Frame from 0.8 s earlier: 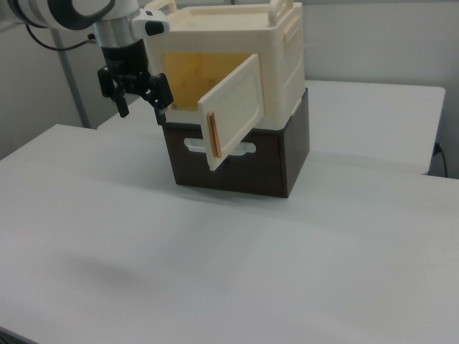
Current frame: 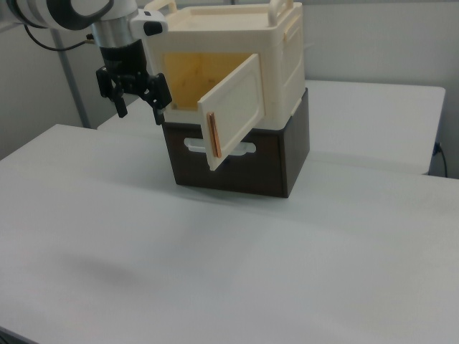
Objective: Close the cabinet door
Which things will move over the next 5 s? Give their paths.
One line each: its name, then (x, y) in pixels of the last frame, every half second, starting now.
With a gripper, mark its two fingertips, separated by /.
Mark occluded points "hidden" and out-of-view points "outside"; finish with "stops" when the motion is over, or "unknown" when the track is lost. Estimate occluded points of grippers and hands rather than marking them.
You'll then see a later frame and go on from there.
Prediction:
cream cabinet door with orange handle: (233, 110) (233, 110) (233, 110) (231, 109) (224, 106) (216, 103) (211, 93) (211, 86) stops
gripper: (161, 123)/(127, 117) (160, 127)/(125, 121) (192, 125)/(152, 124) (226, 123)/(218, 123) (247, 134)/(247, 134) (243, 132)/(243, 132) (227, 110)/(227, 110) (223, 100)/(223, 100) (224, 96)/(224, 95) (217, 105)/(214, 104) (185, 126)/(159, 115)

